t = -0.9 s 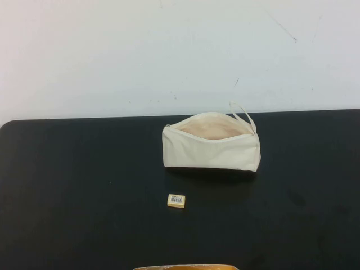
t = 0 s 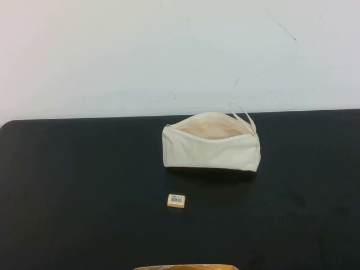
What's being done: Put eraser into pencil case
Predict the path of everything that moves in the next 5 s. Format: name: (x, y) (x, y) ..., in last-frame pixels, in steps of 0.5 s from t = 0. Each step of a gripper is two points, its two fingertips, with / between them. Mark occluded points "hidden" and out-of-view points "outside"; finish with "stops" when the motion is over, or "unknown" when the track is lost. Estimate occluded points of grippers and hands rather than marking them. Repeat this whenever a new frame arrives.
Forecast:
robot's left gripper: outside outside outside (0, 148)/(0, 148) (110, 174)/(110, 174) (169, 182)/(176, 197) (171, 193)/(174, 213) (178, 196)/(180, 205) (190, 189)/(195, 196) (218, 85)/(225, 92) (210, 87)/(220, 96)

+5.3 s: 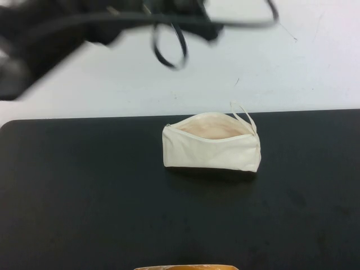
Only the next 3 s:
robot's left gripper: outside outside (7, 63)/(8, 63) (42, 190)/(42, 190) outside outside outside

